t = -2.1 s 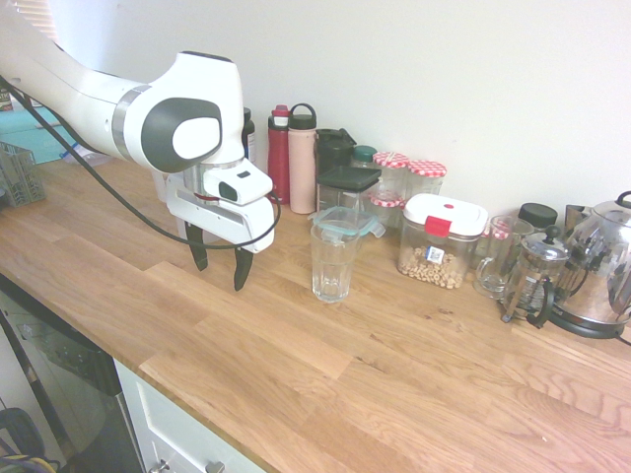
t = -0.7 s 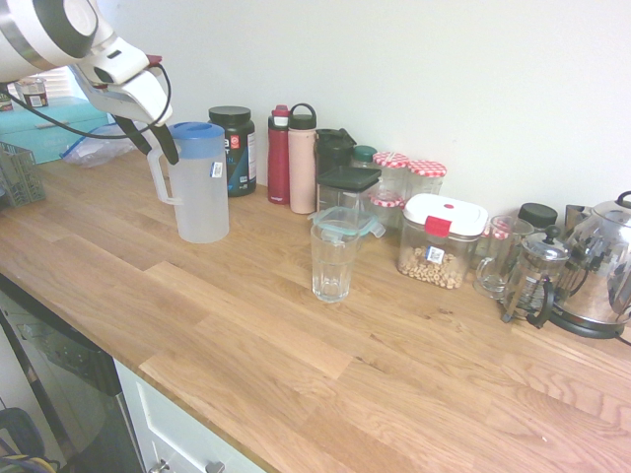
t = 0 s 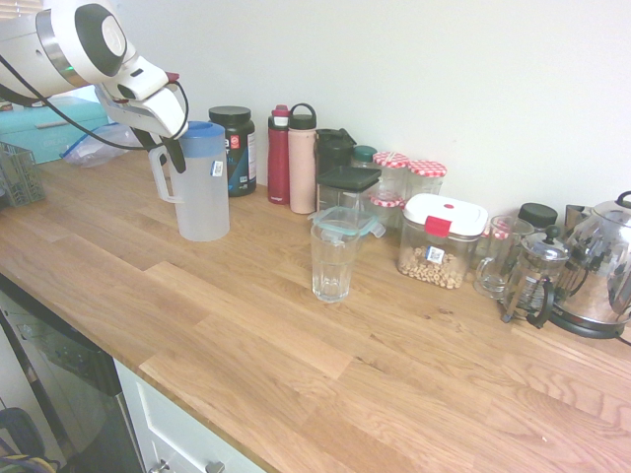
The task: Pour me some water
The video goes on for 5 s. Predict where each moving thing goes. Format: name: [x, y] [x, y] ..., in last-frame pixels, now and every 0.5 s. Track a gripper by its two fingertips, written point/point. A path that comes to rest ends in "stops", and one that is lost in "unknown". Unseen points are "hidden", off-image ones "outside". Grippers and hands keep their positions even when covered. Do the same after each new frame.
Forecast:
translucent pitcher with blue lid: [197, 181] [196, 181] [185, 176] [169, 172] [179, 211] [189, 249] [257, 282] [341, 289] [361, 280] [381, 271] [395, 267]
gripper: [183, 165]/[161, 158] [176, 167]/[163, 163] [167, 168]/[165, 167] [139, 154]/[137, 153] [134, 171]/[130, 171] [157, 211]/[152, 210] [268, 284]/[262, 284] [362, 255]/[356, 256] [392, 193]/[387, 195] [386, 195]/[382, 197] [395, 204]/[391, 206]

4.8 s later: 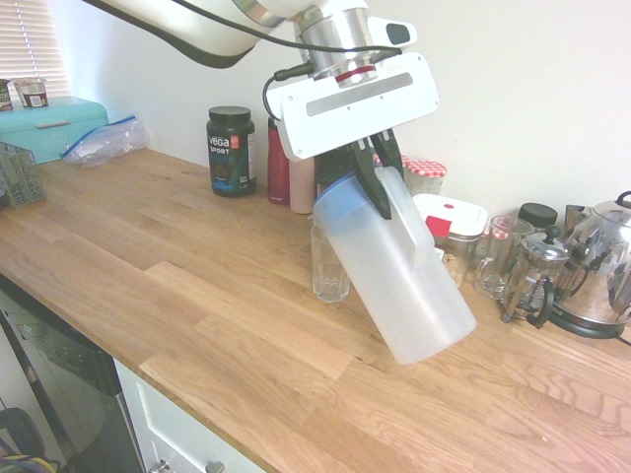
translucent pitcher with blue lid: [393, 266] [396, 269] [389, 265] [395, 263] [408, 247] [369, 241] [303, 227] [205, 186] [184, 157] [197, 160] [199, 174]
gripper: [392, 202]/[388, 204] [390, 204]/[386, 206] [386, 204]/[383, 206] [391, 200]/[387, 201] [423, 197]/[418, 198] [377, 221]/[372, 220] [313, 221]/[308, 220] [157, 161]/[153, 160] [149, 131]/[147, 130] [171, 146]/[169, 146] [171, 160]/[169, 159]

